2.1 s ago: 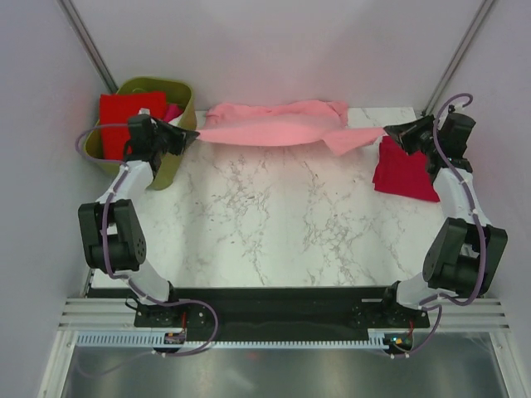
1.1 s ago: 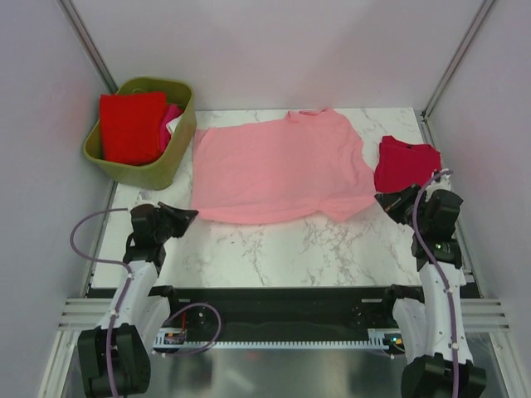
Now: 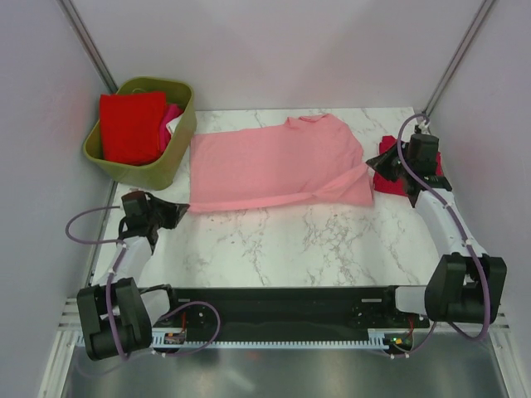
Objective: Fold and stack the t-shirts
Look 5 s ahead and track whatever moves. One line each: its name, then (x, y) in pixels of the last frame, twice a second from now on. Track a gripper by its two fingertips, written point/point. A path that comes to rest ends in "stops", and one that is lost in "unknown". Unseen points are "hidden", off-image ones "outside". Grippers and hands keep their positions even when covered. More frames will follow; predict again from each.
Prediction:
robot's left gripper: (187, 206)/(187, 206) (192, 202)/(192, 202) (190, 193)/(190, 193) (189, 183)/(189, 183) (191, 182)/(191, 182) (192, 187)/(193, 179) (194, 187)/(194, 176) (192, 209)/(192, 197) (192, 219)/(193, 207) (191, 210)/(191, 200) (196, 202)/(196, 202)
robot's right gripper: (369, 162)/(369, 162) (368, 142)/(368, 142) (365, 144)/(365, 144) (366, 140)/(366, 140) (364, 139)/(364, 139) (357, 133)/(365, 140) (363, 158)/(370, 164) (363, 185)/(370, 194) (368, 188)/(368, 188) stops

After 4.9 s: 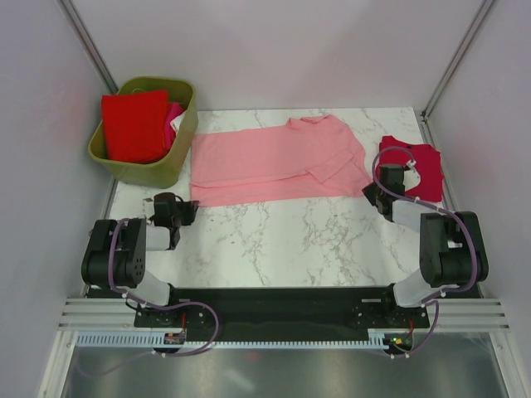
pink t-shirt: (282, 163) (282, 165) (280, 171) (284, 192) (285, 198) stops
robot's left gripper: (196, 203)/(196, 201) (191, 183)/(191, 183) (182, 187)/(182, 187) (187, 228)/(187, 228) (183, 242)/(187, 228) (176, 202)/(188, 186) (190, 181)/(204, 167) (190, 166)/(206, 155) (197, 160)/(213, 152) (204, 155)/(219, 149) (204, 156)/(219, 152)
robot's right gripper: (367, 190)/(367, 190) (375, 172)/(375, 172) (381, 178)/(381, 178) (382, 223)/(382, 223) (381, 223)/(389, 235) (359, 179)/(368, 186) (324, 150)/(332, 153) (316, 152)/(324, 154) (326, 151)/(326, 151) (341, 147)/(341, 147) (344, 139)/(344, 139)

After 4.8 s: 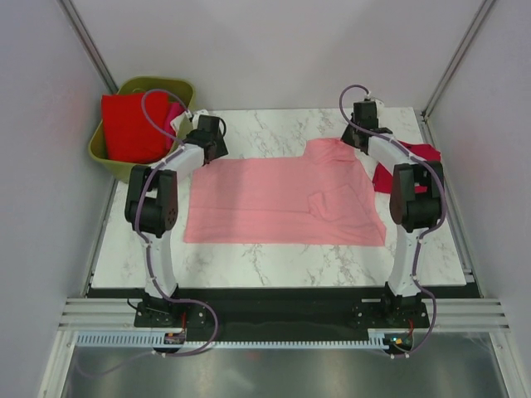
robot's left gripper: (204, 157)/(220, 151) (199, 164)/(214, 159) (197, 165)/(211, 159) (200, 161)/(206, 158) (198, 162)/(208, 157) (201, 159)/(202, 159) (202, 160)/(202, 160) (205, 161)/(205, 161) (201, 159)/(201, 159) (195, 166)/(195, 166) (196, 168)/(196, 168)
robot's right gripper: (347, 139)/(347, 139) (346, 143)/(346, 143) (346, 141)/(346, 141) (346, 141)/(346, 141) (350, 139)/(350, 139) (350, 138)/(350, 138) (355, 140)/(355, 140) (356, 140)/(356, 140) (356, 144)/(356, 144) (362, 153)/(362, 153) (374, 165)/(374, 165)

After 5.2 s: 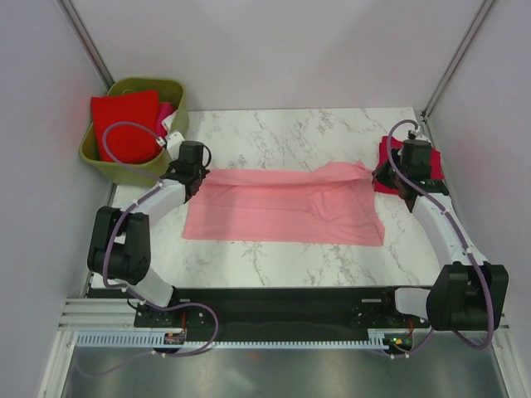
robot's left gripper: (196, 170)/(196, 170) (196, 178)/(196, 178) (192, 179)/(192, 179) (190, 196)/(195, 193) (190, 200)/(200, 194) (247, 184)/(257, 181) (307, 174)/(316, 173) (318, 189)/(325, 187) stops
robot's right gripper: (375, 173)/(375, 173) (378, 182)/(378, 182) (375, 199)/(375, 199) (369, 212)/(371, 214) (362, 210)/(371, 215) (335, 200)/(345, 205) (339, 204)/(351, 208) (340, 221)/(342, 221) (333, 235)/(343, 237) (332, 210)/(344, 214) (316, 228)/(326, 231)

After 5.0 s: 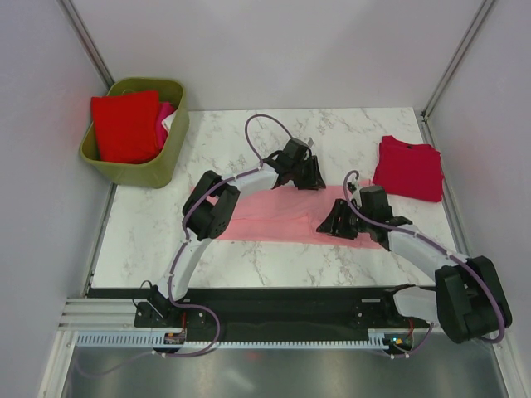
pink t-shirt: (285, 214) (285, 214) (285, 214) (285, 214) (284, 211) (283, 201) (286, 202) stops
robot's left gripper: (318, 188)/(325, 187) (312, 181)/(320, 180) (261, 176)/(270, 176) (220, 198)/(220, 198) (214, 203)/(214, 203) (220, 214)/(220, 214) (256, 244)/(256, 244) (277, 253)/(277, 253) (264, 223)/(264, 223) (258, 231)/(258, 231) (255, 234)/(255, 234)
robot's right gripper: (317, 229)/(326, 232) (337, 208)/(339, 209) (351, 213)/(351, 213) (350, 212)/(350, 212) (347, 204)/(347, 204) (337, 169)/(337, 169) (314, 145)/(314, 145) (291, 141)/(291, 141) (290, 133)/(290, 133) (302, 155)/(302, 155) (305, 159)/(305, 159)

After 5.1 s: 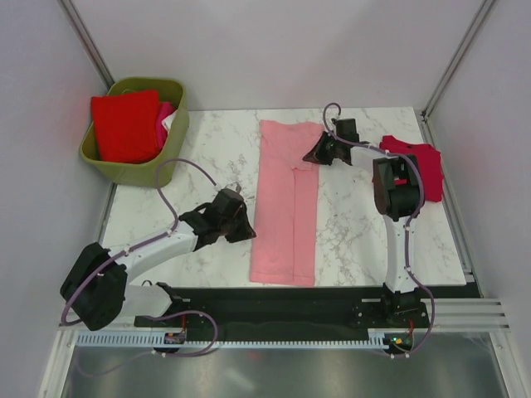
pink t-shirt: (287, 203) (287, 193) (289, 191) (289, 191) (289, 191) (289, 191) (289, 191) (289, 191) (289, 182) (289, 168) (289, 163)
robot's left gripper: (254, 234)/(254, 234) (248, 227)/(248, 227) (248, 225)/(251, 224) (249, 242)/(258, 240) (252, 259)/(261, 258) (252, 266)/(260, 265) (257, 266)/(263, 265) (261, 264)/(261, 264) (263, 241)/(263, 241) (267, 190)/(267, 190) (265, 170)/(265, 170)
robot's right gripper: (305, 159)/(305, 159) (302, 150)/(302, 150) (300, 143)/(306, 148) (311, 172)/(318, 175) (327, 241)/(336, 243) (320, 259)/(329, 260) (315, 264)/(322, 265) (319, 266)/(319, 266) (317, 241)/(317, 241) (320, 194)/(320, 194) (315, 168)/(315, 168)

